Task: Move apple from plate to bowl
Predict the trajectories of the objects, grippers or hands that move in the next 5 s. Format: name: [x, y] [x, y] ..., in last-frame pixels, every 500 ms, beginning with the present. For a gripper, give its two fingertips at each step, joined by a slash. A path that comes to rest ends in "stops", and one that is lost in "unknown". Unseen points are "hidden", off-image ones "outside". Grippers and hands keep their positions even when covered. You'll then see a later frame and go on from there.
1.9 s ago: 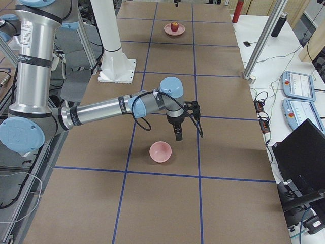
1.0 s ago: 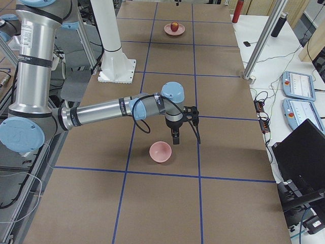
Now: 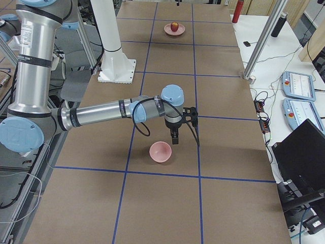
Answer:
pink bowl: [160, 152] [160, 152] [160, 152] [160, 152] [160, 152] [160, 152] [164, 144] [171, 129] [197, 88] [194, 79] [192, 70]
left gripper: [175, 144]/[175, 138] [172, 151]/[172, 145] [169, 158]/[169, 152] [167, 162]/[166, 156] [165, 165]/[165, 158] [164, 168]/[163, 160] [167, 159]/[166, 152] [173, 143]/[172, 138] [193, 97]/[194, 93] [191, 86]/[192, 83] [188, 75]/[189, 73]
right gripper: [178, 6]/[178, 4] [178, 6]/[178, 4] [179, 6]/[179, 4] [179, 6]/[179, 4] [180, 7]/[180, 5] [180, 7]/[180, 5] [180, 7]/[180, 5] [180, 7]/[180, 5] [181, 8]/[181, 6] [181, 10]/[181, 8] [182, 13]/[182, 10]

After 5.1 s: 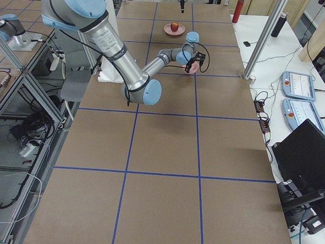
red and yellow apple: [174, 26] [174, 26] [174, 26] [174, 26] [174, 26] [182, 34] [185, 46] [188, 59] [190, 65] stops
left gripper: [187, 72]/[188, 70] [187, 72]/[188, 69] [187, 74]/[188, 71] [187, 76]/[188, 73] [186, 79]/[188, 75] [183, 110]/[184, 104] [182, 123]/[183, 117] [181, 133]/[181, 127] [181, 137]/[181, 131] stops
right gripper: [182, 13]/[182, 11] [180, 19]/[179, 16] [178, 23]/[177, 20] [176, 26]/[176, 23] [174, 29]/[174, 25] [183, 36]/[182, 32] [187, 48]/[185, 44] [190, 62]/[189, 57] [190, 64]/[188, 59] [186, 58]/[185, 54] [183, 53]/[183, 48]

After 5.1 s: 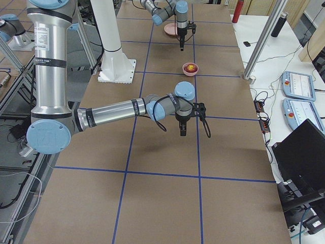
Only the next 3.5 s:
left gripper: [183, 136]/[183, 130] [185, 136]/[185, 130] [185, 138]/[185, 132] [183, 141]/[183, 135] stops
right gripper: [182, 51]/[182, 47] [180, 30]/[180, 27] [178, 15]/[178, 13] [179, 13]/[179, 11] [179, 11]/[179, 9] stops

